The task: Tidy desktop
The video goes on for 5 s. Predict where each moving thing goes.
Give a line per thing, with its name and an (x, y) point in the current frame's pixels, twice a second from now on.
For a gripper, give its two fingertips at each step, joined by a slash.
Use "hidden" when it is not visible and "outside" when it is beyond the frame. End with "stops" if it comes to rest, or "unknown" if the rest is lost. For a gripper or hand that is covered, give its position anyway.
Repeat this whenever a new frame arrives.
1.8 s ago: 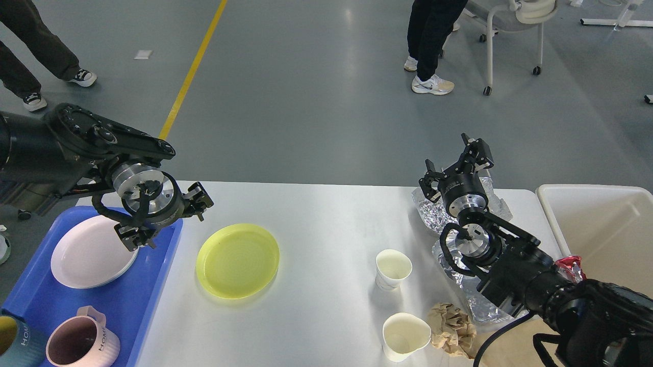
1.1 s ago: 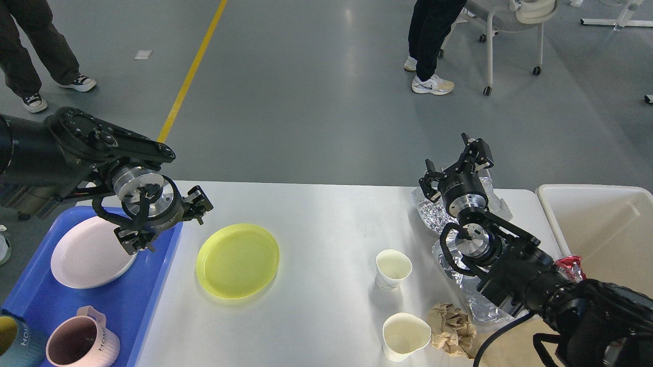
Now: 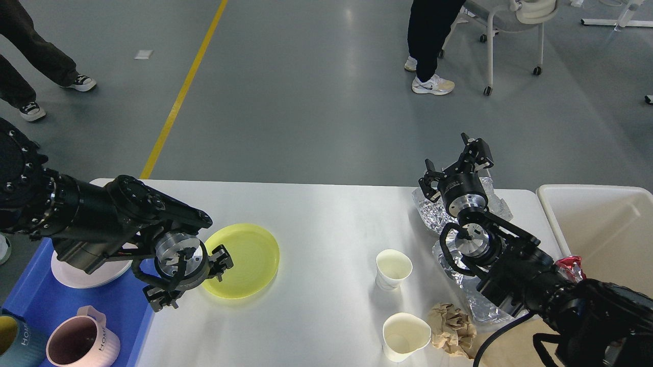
yellow plate: (238, 261) (238, 261) (238, 261) (238, 261) (238, 261) (238, 263) (238, 265) (235, 250) (219, 204) (191, 166) (134, 186)
robot's left gripper: (212, 279)/(172, 302) (207, 277)/(178, 305) (206, 279)/(185, 302) (212, 282)/(198, 298) (211, 289)/(202, 299) (209, 292)/(205, 297) (207, 296)/(207, 296) (203, 270)/(203, 270) (174, 231)/(174, 231) (116, 153)/(116, 153) (94, 204)/(94, 204)

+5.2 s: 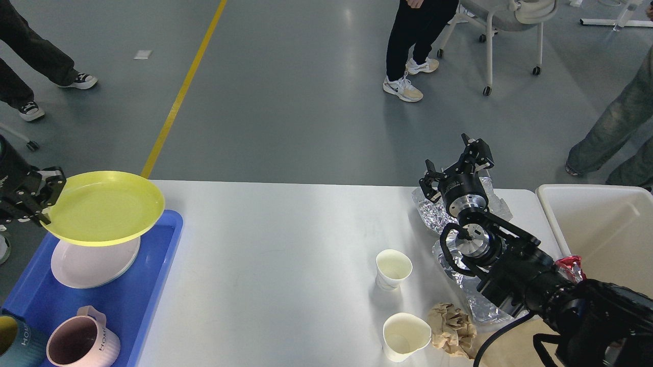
yellow plate: (103, 208) (48, 203) (48, 206) (45, 196) (66, 210) (72, 227) (79, 238) (92, 250) stops
teal mug: (13, 343) (13, 343) (13, 343) (13, 343) (13, 343) (13, 343) (13, 343) (14, 347) (7, 346) (9, 333) (16, 326)
robot's left gripper: (44, 220)/(44, 220) outside outside outside (12, 237)/(12, 237) (26, 256)/(26, 256) (31, 258)/(26, 261) (55, 276)/(2, 304) (39, 309)/outside (55, 286)/(0, 318) (58, 273)/(8, 310)

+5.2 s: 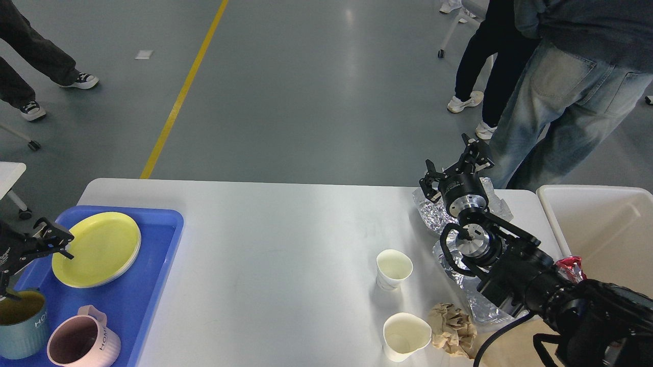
teal mug: (18, 324) (13, 336) (13, 336) (14, 336) (13, 338) (13, 336) (13, 336) hidden (13, 336) hidden (13, 336)
robot's left gripper: (62, 261)/(12, 298) (145, 174)/(121, 216) (180, 137)/(163, 180) (183, 143)/(174, 185) (100, 108)/(135, 143) (69, 105)/(114, 132) (134, 121)/(174, 145) (216, 141)/(250, 166) (212, 145)/(249, 164) (157, 144)/(197, 161) (141, 151)/(184, 164)

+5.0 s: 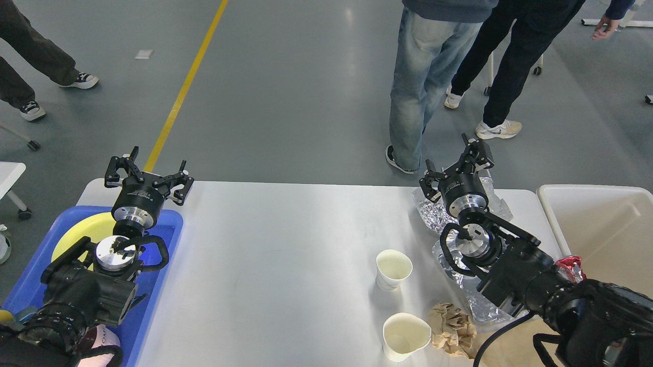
robot's right gripper: (461, 133)/(428, 158) (461, 133)/(428, 158) (461, 133)/(429, 157) (476, 83)/(443, 112) (397, 31)/(413, 64) (404, 63)/(432, 92) (418, 199)/(454, 229) (477, 230)/(519, 259) (490, 227)/(532, 258) (499, 241)/(540, 273) (492, 233)/(533, 259)

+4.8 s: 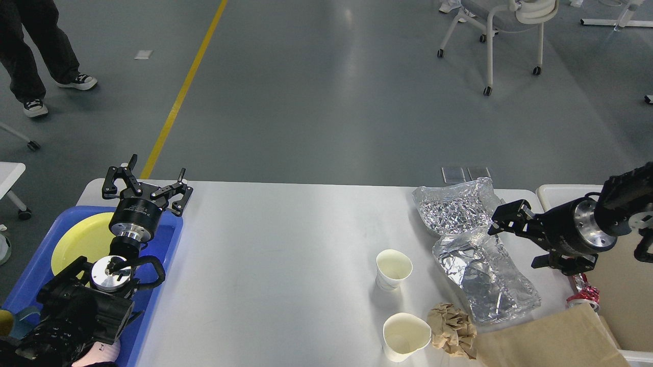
flat brown paper bag: (550, 347) (550, 347) (550, 347) (550, 347) (543, 344) (555, 344) (594, 339) (528, 257) (444, 169) (492, 141) (605, 165)
robot's right gripper: (490, 232)/(530, 260) (513, 260)/(561, 284) (559, 344)/outside outside outside outside outside (575, 225)/(575, 225) (440, 166)/(440, 166) (513, 159)/(513, 159) (618, 185)/(618, 185)

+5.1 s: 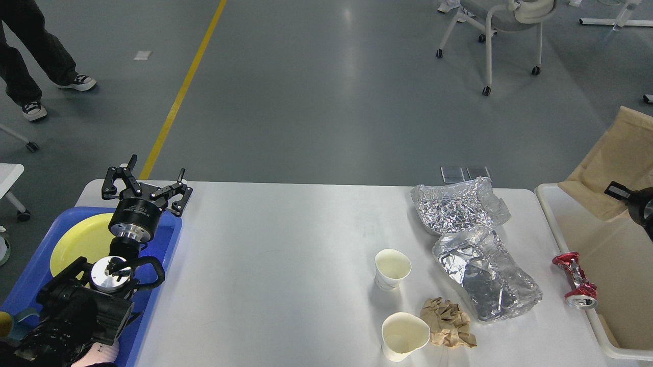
flat brown paper bag: (622, 168) (619, 196) (611, 260) (594, 296) stops
robot's right gripper: (624, 192)/(624, 192) (608, 214)/(652, 234) (615, 212)/outside (559, 125)/(596, 146) (451, 149)/(489, 172) (407, 200)/(449, 219) (447, 231)/(486, 260) (486, 274)/(524, 305) (503, 290)/(533, 321) (518, 314)/(518, 314) (526, 311)/(526, 311)

